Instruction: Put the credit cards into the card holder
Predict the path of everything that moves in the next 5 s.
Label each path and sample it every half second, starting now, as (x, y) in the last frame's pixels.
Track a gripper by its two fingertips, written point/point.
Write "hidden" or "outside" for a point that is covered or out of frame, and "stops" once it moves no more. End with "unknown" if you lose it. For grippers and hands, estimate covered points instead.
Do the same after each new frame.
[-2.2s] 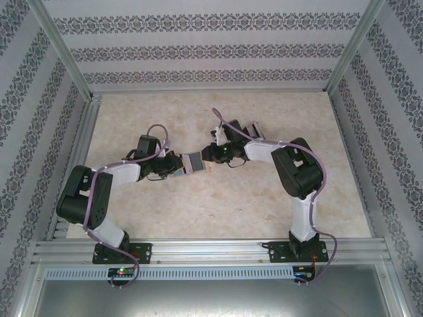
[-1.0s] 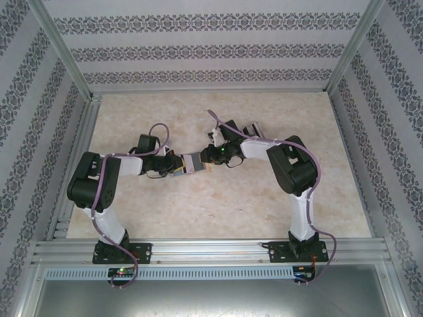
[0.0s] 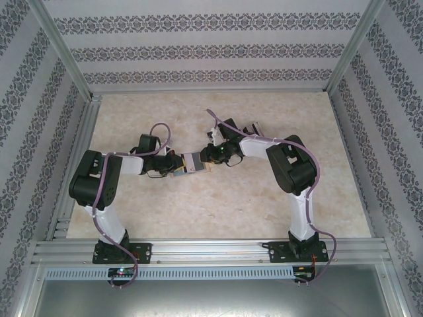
robot's left gripper: (185, 165)/(185, 165) (183, 167)/(184, 167) (185, 166)/(185, 166) (190, 164)/(190, 164) (192, 164)/(195, 162) (184, 167)/(190, 164) (177, 165)/(183, 162) (174, 168)/(177, 167) (175, 168)/(176, 167) (175, 168)/(177, 167) (175, 161)/(179, 159)
robot's right gripper: (200, 160)/(204, 161) (200, 161)/(204, 162) (200, 161)/(204, 162) (200, 161)/(204, 162) (200, 161)/(204, 162) (200, 163)/(203, 163) (201, 163)/(206, 164) (183, 161)/(187, 161) (185, 166)/(190, 165) (191, 159)/(196, 158) (236, 131)/(241, 131)

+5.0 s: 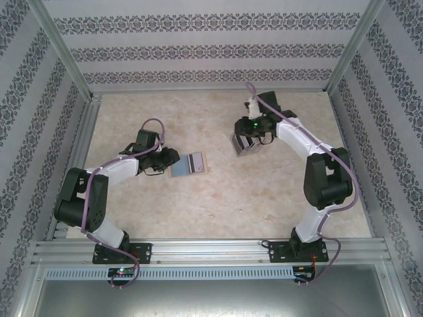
pale credit card with black stripe: hidden (258, 131) (258, 131) (258, 131) (257, 131) (257, 130) (259, 127) (248, 132) (205, 158) (195, 163) (191, 161)
robot's left gripper: (175, 161)/(179, 159) (175, 161)/(180, 158) (175, 161)/(180, 158) (176, 162)/(181, 158) (176, 162)/(181, 159) (176, 162)/(181, 159) (176, 162)/(181, 159) (171, 160)/(176, 157) (170, 165)/(175, 162) (170, 171)/(174, 169) (171, 171)/(175, 169)
robot's right gripper: (235, 131)/(240, 131) (264, 129)/(270, 131) (257, 130)/(263, 132) (253, 131)/(259, 133) (252, 132)/(258, 134) (253, 129)/(258, 130) (260, 127)/(262, 128) (259, 126)/(260, 126) (202, 160)/(202, 161) (198, 161)/(199, 162) (196, 160)/(197, 160)

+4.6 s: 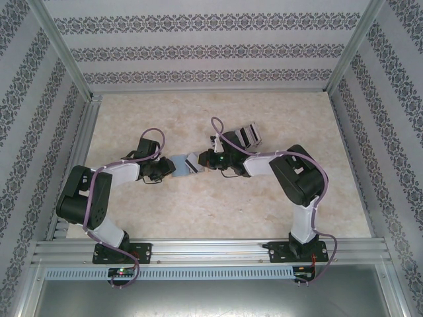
pale credit card with black stripe: (194, 162) (190, 161) (189, 160) (189, 161) (189, 162) (189, 162) (184, 163) stops
robot's right gripper: (198, 161)/(199, 161) (195, 159)/(196, 159) (194, 159)/(194, 159) (190, 160)/(192, 160) (191, 155)/(199, 155) (194, 160)/(195, 160) (185, 164)/(186, 164) (203, 151)/(211, 151) (202, 159)/(210, 161) (189, 155)/(196, 157) (180, 162)/(186, 163)

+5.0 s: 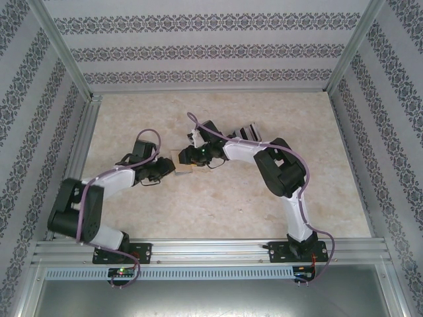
tan card holder: (182, 162) (183, 162) (183, 161) (178, 164) (174, 167) (171, 166) (169, 164) (170, 168) stops
robot's left gripper: (169, 171)/(174, 168) (165, 151)/(169, 148) (186, 140)/(188, 139) (179, 161)/(180, 161) (173, 167)/(174, 167) (167, 158)/(170, 156) (162, 137)/(165, 135) (163, 164)/(166, 163) (160, 171)/(162, 169) stops
robot's right gripper: (180, 162)/(186, 163) (181, 161)/(188, 162) (194, 167)/(198, 167) (180, 186)/(185, 186) (185, 155)/(189, 157) (187, 157)/(191, 158) (168, 186)/(173, 186) (179, 168)/(184, 168) (175, 173)/(181, 171) (166, 179)/(171, 176) (164, 179)/(168, 176)

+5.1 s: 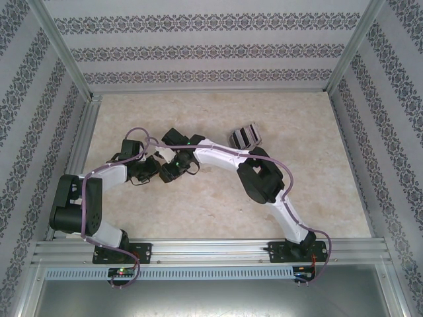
tan card holder: (169, 169) (170, 169) (190, 172) (205, 167) (209, 168) stops
robot's left gripper: (159, 170)/(160, 169) (159, 171)/(161, 170) (157, 164)/(163, 160) (189, 162)/(194, 159) (202, 167)/(205, 165) stops
robot's right gripper: (164, 180)/(169, 177) (174, 183)/(175, 182) (207, 175)/(209, 174) (219, 161)/(224, 157) (219, 156)/(225, 156) (221, 166)/(227, 166) (225, 160)/(228, 160) (225, 161)/(229, 161) (226, 162)/(230, 162) (222, 162)/(222, 162) (216, 167)/(216, 166)

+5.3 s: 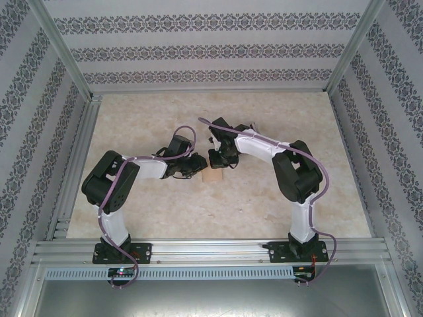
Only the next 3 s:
robot's left gripper: (204, 168)/(207, 166) (204, 168)/(207, 166) (204, 168)/(207, 166) (180, 154)/(188, 151) (126, 150)/(142, 143) (105, 163)/(128, 154) (124, 152)/(146, 150)
robot's right gripper: (215, 167)/(215, 167) (215, 167)/(215, 167) (214, 168)/(214, 168) (215, 155)/(224, 153) (273, 137)/(294, 139) (293, 152)/(316, 159) (281, 148)/(304, 152)

